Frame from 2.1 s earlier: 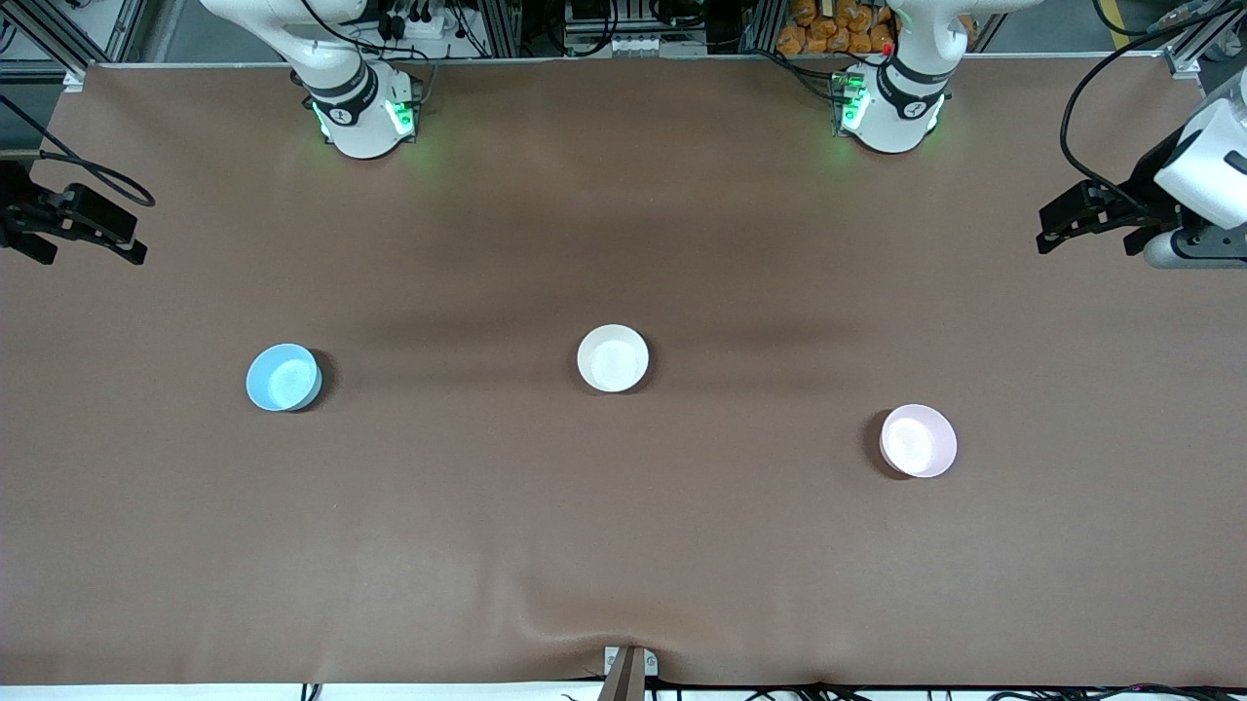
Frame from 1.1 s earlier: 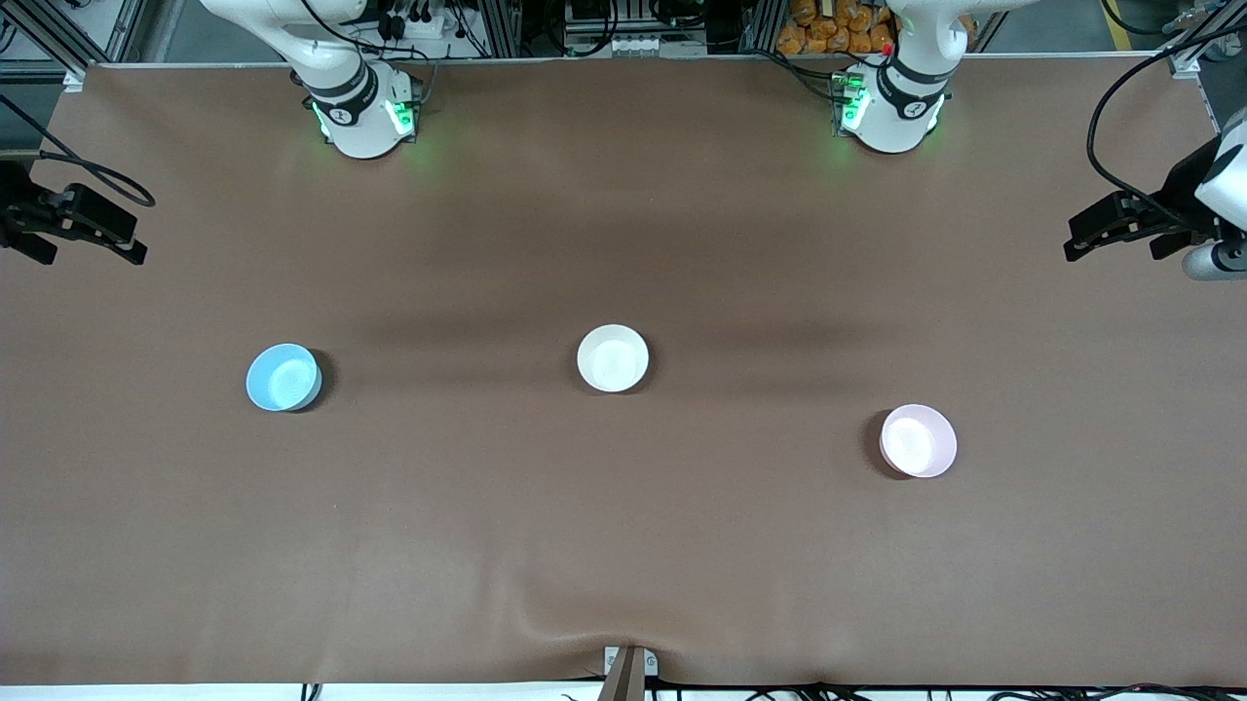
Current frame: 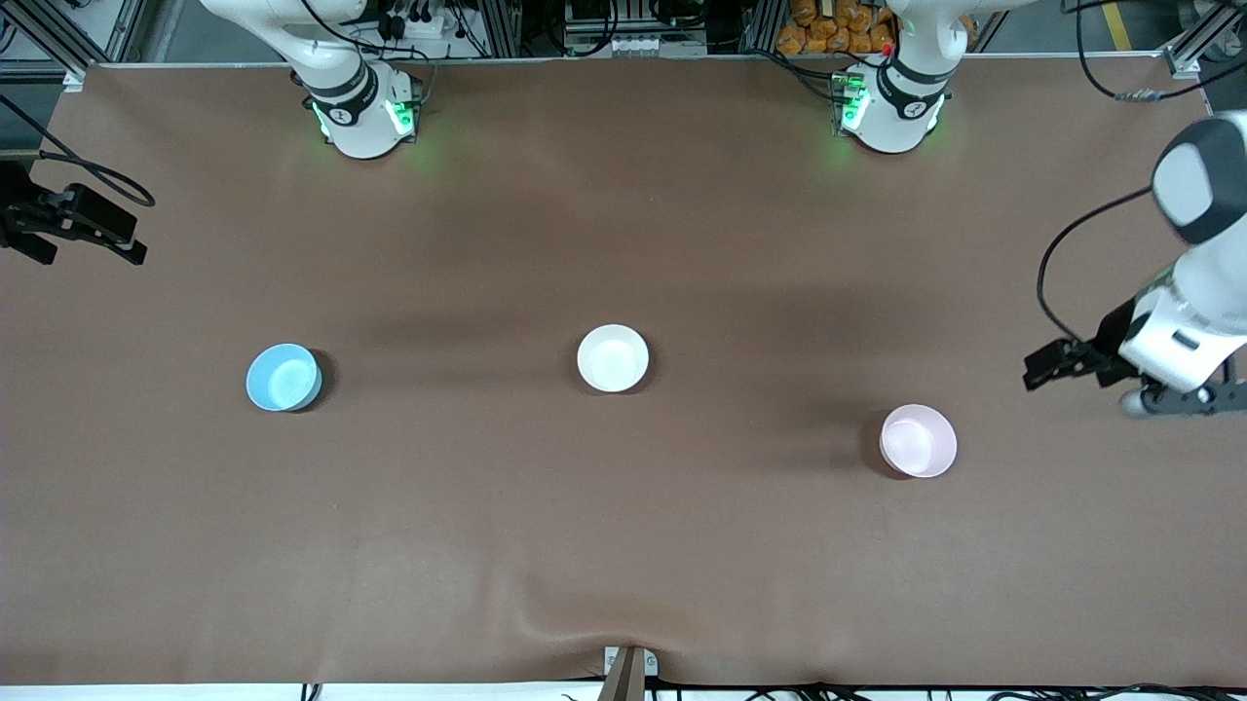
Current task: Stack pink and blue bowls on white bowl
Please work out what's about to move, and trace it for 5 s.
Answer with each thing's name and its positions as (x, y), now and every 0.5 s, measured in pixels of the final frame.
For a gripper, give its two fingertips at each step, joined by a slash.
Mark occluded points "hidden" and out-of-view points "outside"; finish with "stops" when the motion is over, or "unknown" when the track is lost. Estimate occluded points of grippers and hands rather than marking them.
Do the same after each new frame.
pink bowl: (918, 440) (918, 440) (918, 440) (918, 440) (910, 442) (853, 437) (724, 384) (680, 375) (641, 367) (613, 360) (612, 355)
robot's left gripper: (1031, 382)/(1099, 379) (993, 429)/(1053, 425) (935, 441)/(987, 439) (927, 444)/(962, 443) (937, 444)/(940, 444) (893, 446)/(895, 446) (761, 391)/(762, 391) (661, 350)/(663, 350) (649, 373)/(651, 373) (644, 359)/(645, 359) (640, 353)/(642, 353)

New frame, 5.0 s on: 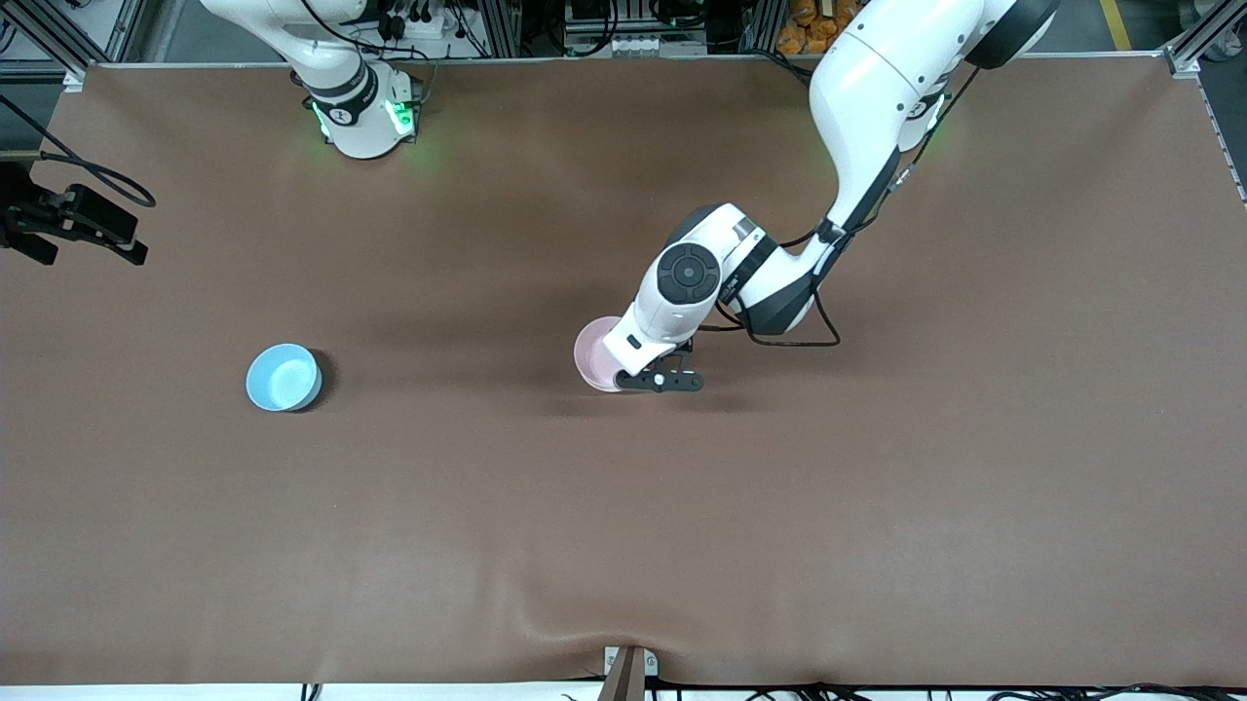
robot's left gripper: (640, 353)/(642, 353) (633, 348)/(645, 349) (673, 360)/(727, 354) (914, 346)/(981, 322) (1058, 309)/(1133, 284) (1103, 300)/(1181, 276) (1107, 267)/(1187, 249) (1082, 242)/(1167, 237) (1073, 243)/(1156, 239) stops
robot's right gripper: (57, 257)/(140, 257) (57, 256)/(140, 256) (56, 256)/(139, 257) (57, 262)/(139, 262) (69, 299)/(139, 307) (129, 344)/(187, 348) (172, 372)/(222, 373) (203, 379)/(232, 378) (222, 379)/(246, 378) (230, 378)/(248, 377) (237, 378)/(250, 378)

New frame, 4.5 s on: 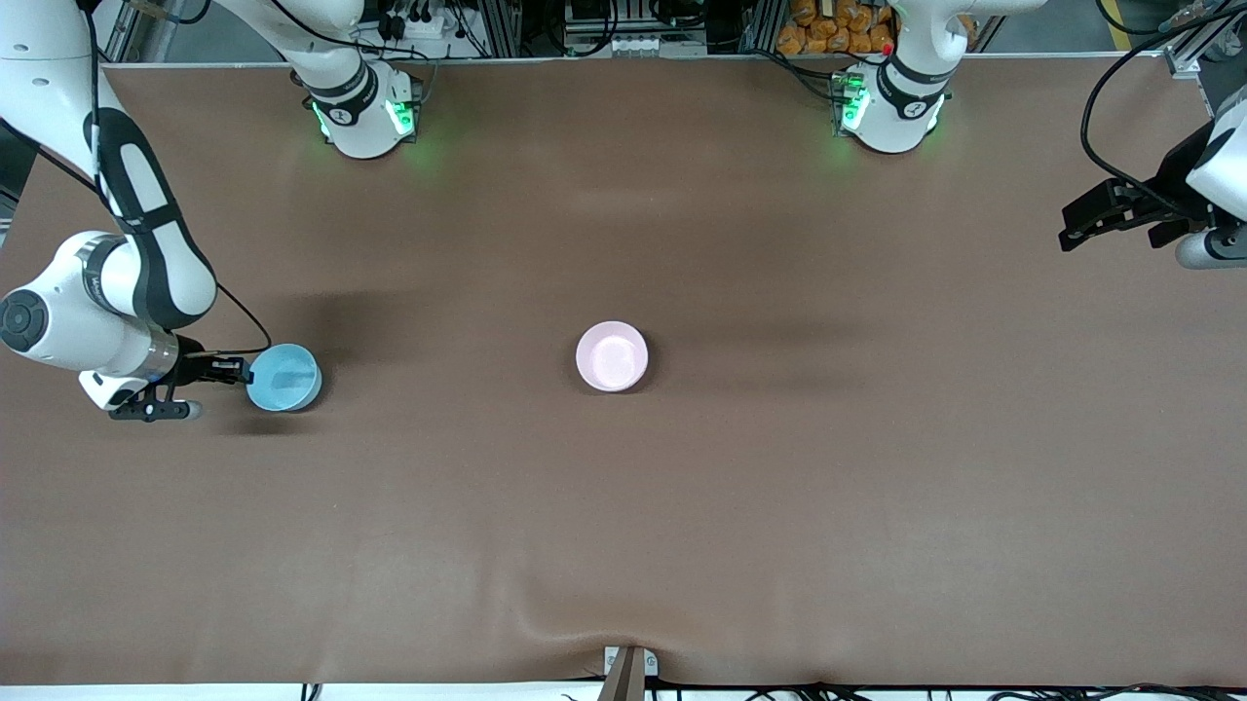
blue bowl: (283, 378) (289, 376) (295, 375) (321, 375) (422, 383) (554, 358) (582, 357) (610, 356) stops
robot's right gripper: (230, 378)/(248, 377) (237, 378)/(250, 378) (248, 377)/(251, 377) (275, 372)/(276, 372) (386, 371)/(388, 371) (524, 340)/(525, 341) (568, 338)/(569, 339) (579, 339)/(580, 339) (582, 335)/(583, 336) (572, 336)/(590, 346) (514, 336)/(562, 363)

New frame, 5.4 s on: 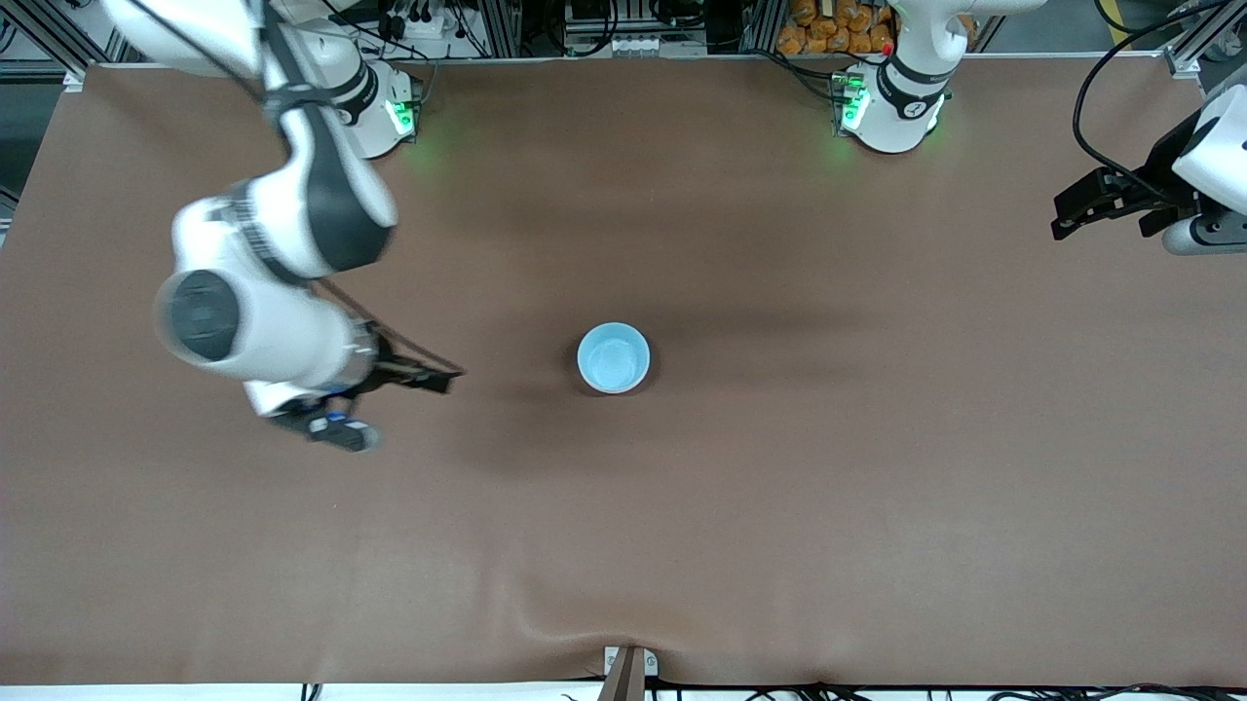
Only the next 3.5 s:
robot's right gripper: (381, 365)/(439, 383) (216, 370)/(279, 379) (132, 324)/(201, 334) (134, 259)/(206, 272) (131, 254)/(209, 261) (114, 262)/(194, 269) stops

